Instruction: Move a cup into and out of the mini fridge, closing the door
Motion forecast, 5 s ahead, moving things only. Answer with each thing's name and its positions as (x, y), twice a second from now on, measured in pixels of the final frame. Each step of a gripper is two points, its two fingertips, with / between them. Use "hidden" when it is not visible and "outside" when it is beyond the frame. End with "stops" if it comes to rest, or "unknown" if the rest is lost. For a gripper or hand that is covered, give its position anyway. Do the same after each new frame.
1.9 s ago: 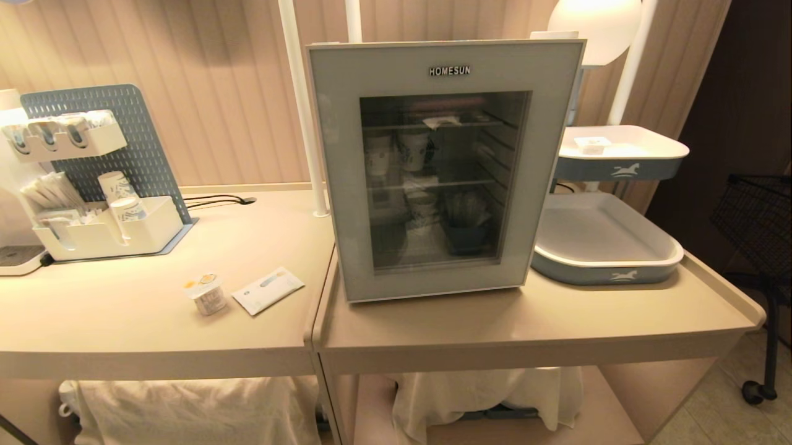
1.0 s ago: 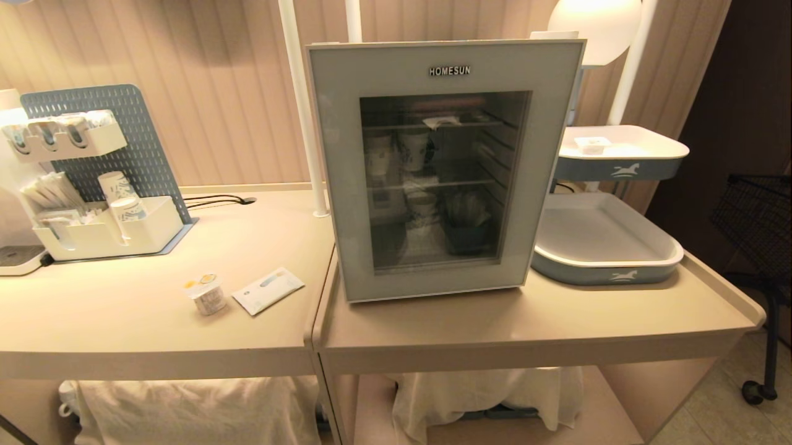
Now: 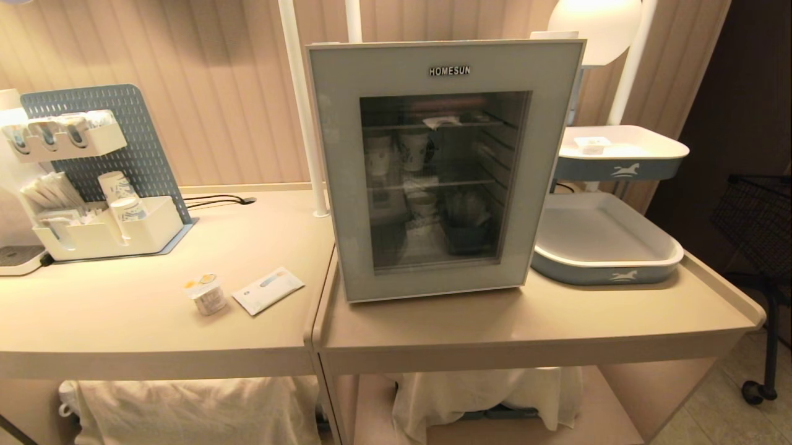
robot's left gripper: outside outside outside outside/(9, 283) (224, 191)/(248, 178) (293, 190)/(304, 193) (325, 186)/(345, 195) (336, 193)/(362, 200) (329, 193)/(352, 201) (327, 198)/(338, 208) (336, 201)/(348, 209)

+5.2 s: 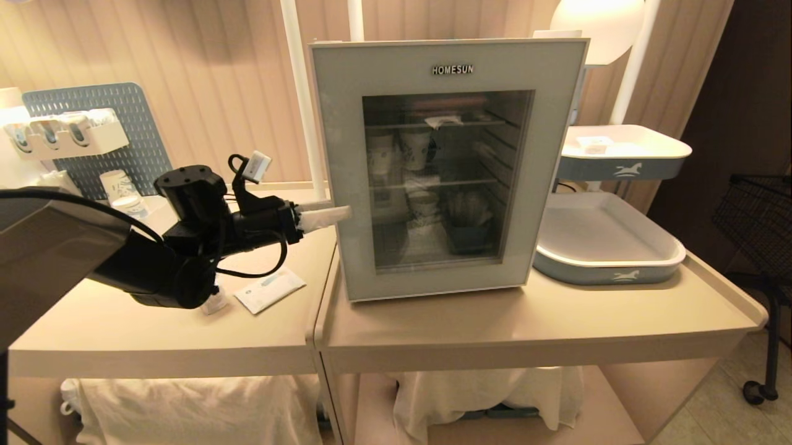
mini fridge glass door: (443, 178) (449, 180) (467, 188) (463, 186) (460, 184) (460, 184) (460, 184) (461, 184) (463, 185) (481, 194) (588, 225)
robot's left gripper: (346, 206)/(358, 215) (355, 212)/(365, 223) (359, 208)/(367, 231) (345, 204)/(356, 218) (335, 201)/(348, 210) (323, 197)/(338, 204) (326, 201)/(335, 204) (337, 211)/(337, 211) (358, 224)/(358, 224) (377, 232)/(378, 232) (430, 268)/(431, 270)

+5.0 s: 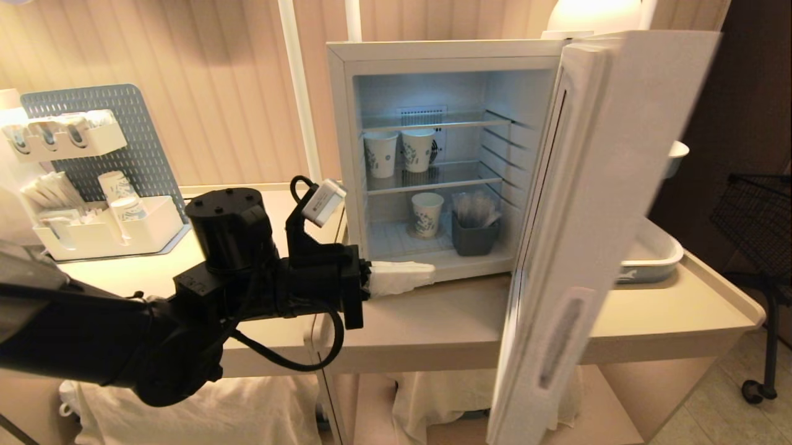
mini fridge glass door: (588, 225) (643, 227) (663, 222) (667, 220) (667, 220) (667, 220) (661, 214) (655, 207) (668, 202) (708, 198) (743, 195)
white mini fridge body: (442, 163) (442, 163) (442, 163) (442, 163) (442, 163) (442, 163) (443, 160) (445, 156) (462, 153) (502, 151) (542, 151)
small yogurt cup with orange-printed lid: hidden hidden (207, 294) (207, 294) (207, 294) (207, 294) (218, 285) (229, 274) (252, 268) (294, 267) (337, 265)
robot's left gripper: (430, 268)/(431, 270) (413, 246)/(414, 247) (273, 159)/(274, 158) outside outside outside outside stops

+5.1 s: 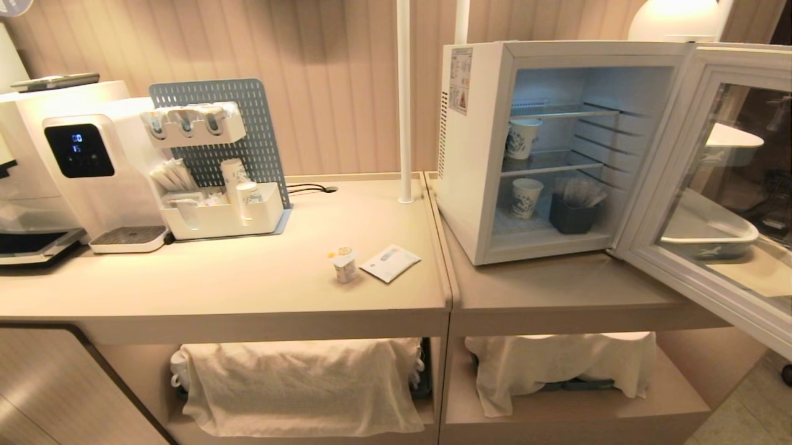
mini fridge glass door: (747, 194) (767, 193) (773, 187) (775, 210) (776, 246) (780, 260) (780, 260) (780, 254) (782, 239) (785, 224) (785, 224)
white mini fridge body: (547, 151) (584, 150) (620, 150) (644, 153) (659, 160) (666, 164) stops
small yogurt cup with orange-printed lid: (343, 265) (386, 263) (428, 262) (448, 270) (454, 284) (458, 294) stops
robot's right gripper: outside outside outside outside outside outside outside (643, 307)/(644, 307) (531, 305)/(548, 292) (484, 319)/(512, 298) (462, 315)/(495, 293)

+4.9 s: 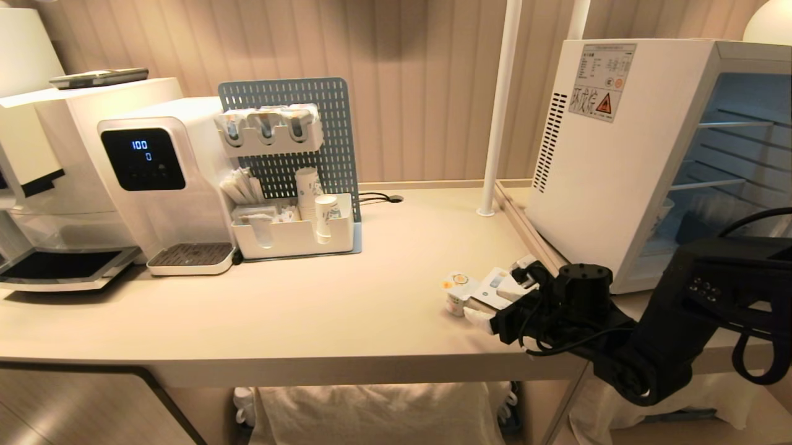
mini fridge glass door: (785, 224) (785, 224) (785, 224) (785, 224) (784, 233) (781, 260) (780, 260) (780, 260) (780, 260) (778, 257) (773, 251)
small yogurt cup with orange-printed lid: (458, 294) (458, 294) (458, 294) (460, 294) (473, 283) (528, 240) hidden hidden hidden hidden hidden
robot's right gripper: (465, 315)/(497, 294) (450, 308)/(484, 287) (440, 304)/(474, 283) (443, 300)/(467, 286) (452, 294)/(467, 286) (501, 246)/(521, 239) (736, 190)/(781, 190) outside outside outside outside

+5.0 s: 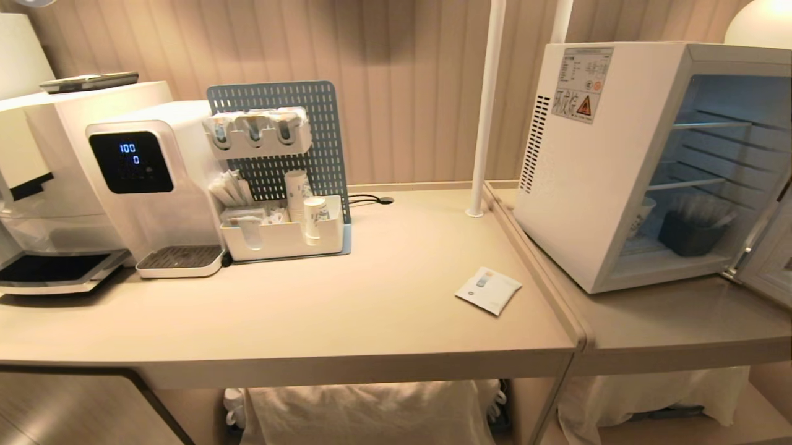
mini fridge glass door: (773, 251) (770, 216) (766, 208) (738, 208) (747, 217) (757, 222) stops
white mini fridge body: (651, 164) (615, 164) (576, 164) (533, 164) (536, 170) (543, 174) stops
small yogurt cup with orange-printed lid: hidden hidden hidden hidden hidden hidden hidden hidden (658, 263) (574, 262) (530, 265)
robot's right gripper: outside outside outside outside outside outside outside (777, 324)/outside (615, 252)/(637, 248) (548, 262)/(569, 258) (498, 265)/(516, 261)

